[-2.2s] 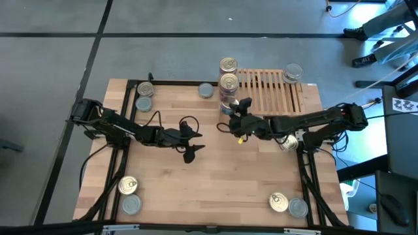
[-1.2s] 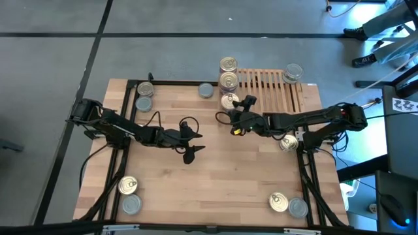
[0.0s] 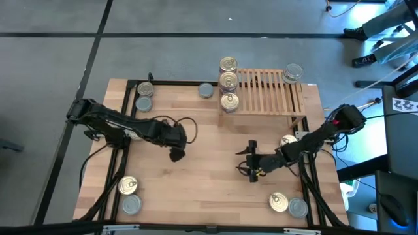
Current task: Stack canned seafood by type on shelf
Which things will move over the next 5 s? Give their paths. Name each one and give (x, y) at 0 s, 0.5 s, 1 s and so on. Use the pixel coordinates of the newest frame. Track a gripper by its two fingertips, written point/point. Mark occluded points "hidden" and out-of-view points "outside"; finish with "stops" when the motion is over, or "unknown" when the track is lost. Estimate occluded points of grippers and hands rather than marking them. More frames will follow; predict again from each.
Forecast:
blue-label can with pull-tab lid: (136, 133) (136, 133) (136, 133) (139, 133) (145, 137) (147, 143) (140, 145) (138, 144) (141, 145) (138, 146) (137, 146)
robot's left gripper: (175, 136)/(179, 145) (144, 130)/(152, 137) (135, 126)/(142, 133) (141, 127)/(144, 135) (152, 133)/(155, 141) (150, 135)/(152, 143) (136, 135)/(139, 143) (137, 138)/(141, 147) (144, 142)/(146, 150) (141, 141)/(143, 149) (132, 143)/(135, 151)

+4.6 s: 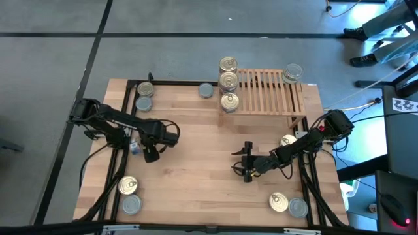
blue-label can with pull-tab lid: (137, 146) (137, 146) (138, 145) (142, 147) hidden (195, 154) (202, 154) (212, 155) (215, 154) (214, 151) (214, 149)
robot's left gripper: (145, 141)/(147, 150) (135, 142)/(137, 151) (135, 140)/(136, 149) (139, 143)/(140, 152) (161, 149)/(163, 157) (184, 148)/(187, 156) (207, 149)/(208, 158) (215, 149)/(217, 159) (215, 148)/(215, 158) (212, 145)/(213, 155) (210, 142)/(211, 151)
robot's right gripper: (231, 167)/(231, 155) (231, 168)/(231, 156) (231, 168)/(231, 156) (231, 168)/(231, 156) (231, 168)/(231, 156) (231, 168)/(231, 156) (229, 168)/(229, 156) (222, 172)/(221, 160) (223, 172)/(221, 160) (222, 167)/(219, 157) (221, 161)/(218, 152)

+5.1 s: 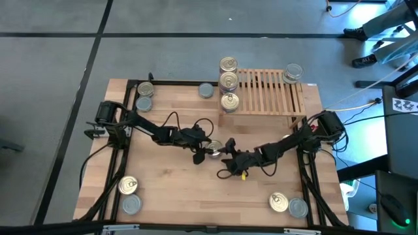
blue-label can with pull-tab lid: (214, 149) (214, 149) (215, 148) (226, 138) (233, 120) (233, 102) stops
robot's left gripper: (210, 142)/(212, 151) (211, 141)/(213, 150) (211, 141)/(213, 149) (203, 137)/(206, 146) (198, 137)/(202, 146) (198, 137)/(202, 146) (198, 137)/(202, 146) (198, 137)/(202, 146) (198, 137)/(202, 146) (198, 138)/(202, 147) (208, 139)/(210, 149)
robot's right gripper: (221, 160)/(218, 151) (218, 155)/(215, 147) (216, 153)/(214, 148) (226, 158)/(224, 151) (235, 123)/(237, 115) (231, 109)/(233, 101) (230, 106)/(233, 96) (228, 109)/(232, 97) (226, 108)/(232, 96) (227, 125)/(230, 111) (236, 171)/(233, 158)

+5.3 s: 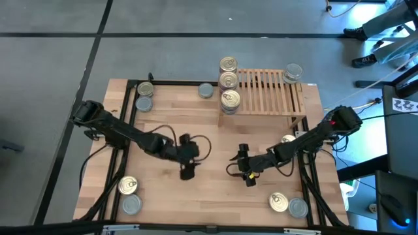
blue-label can with pull-tab lid: (128, 185) (128, 185) hidden hidden hidden (195, 162) (209, 161) (212, 158) (214, 155) stops
robot's left gripper: (200, 153)/(200, 164) (144, 180)/(149, 190) (126, 183)/(129, 190) (137, 181)/(138, 184) (169, 169)/(170, 172) (201, 163)/(201, 164) (208, 158)/(208, 161) (210, 155)/(209, 163) (212, 151)/(212, 159) (213, 147)/(214, 154) (214, 146)/(215, 153)
robot's right gripper: (232, 174)/(230, 161) (229, 172)/(227, 159) (229, 173)/(227, 160) (231, 174)/(228, 161) (240, 169)/(238, 157) (241, 169)/(239, 156) (240, 170)/(238, 157) (229, 175)/(226, 161) (219, 173)/(217, 160) (222, 163)/(218, 154) (219, 157)/(216, 148)

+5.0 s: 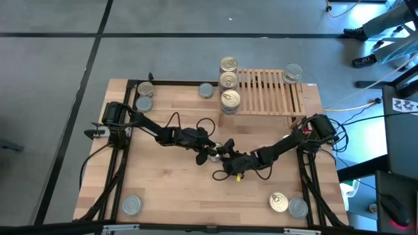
blue-label can with pull-tab lid: (216, 152) (219, 153) (238, 135) (252, 113) (255, 90) (252, 79) (251, 75) stops
robot's left gripper: (214, 146)/(215, 153) (214, 144)/(215, 151) (204, 140)/(206, 147) stops
robot's right gripper: (219, 157)/(216, 148) (222, 159)/(220, 153) (238, 155)/(238, 148) (256, 116)/(260, 109) (254, 95)/(257, 87) (253, 83)/(255, 76) (251, 82)/(255, 74) (249, 85)/(255, 73) (249, 85)/(256, 74) (247, 83)/(254, 72) (255, 77)/(264, 67)

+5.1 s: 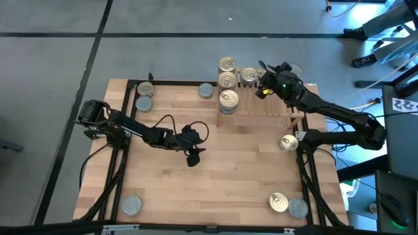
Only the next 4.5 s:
robot's left gripper: (204, 142)/(206, 149) (204, 142)/(206, 149) (203, 141)/(205, 149) (187, 126)/(190, 133) (157, 107)/(163, 112) (147, 103)/(151, 106) (148, 108)/(149, 109) (165, 123)/(165, 123) (188, 142)/(188, 142) (204, 155)/(204, 155)
robot's right gripper: (259, 76)/(268, 66) (255, 79)/(263, 69) (256, 86)/(264, 75) (247, 152)/(247, 139) (241, 157)/(242, 144) stops

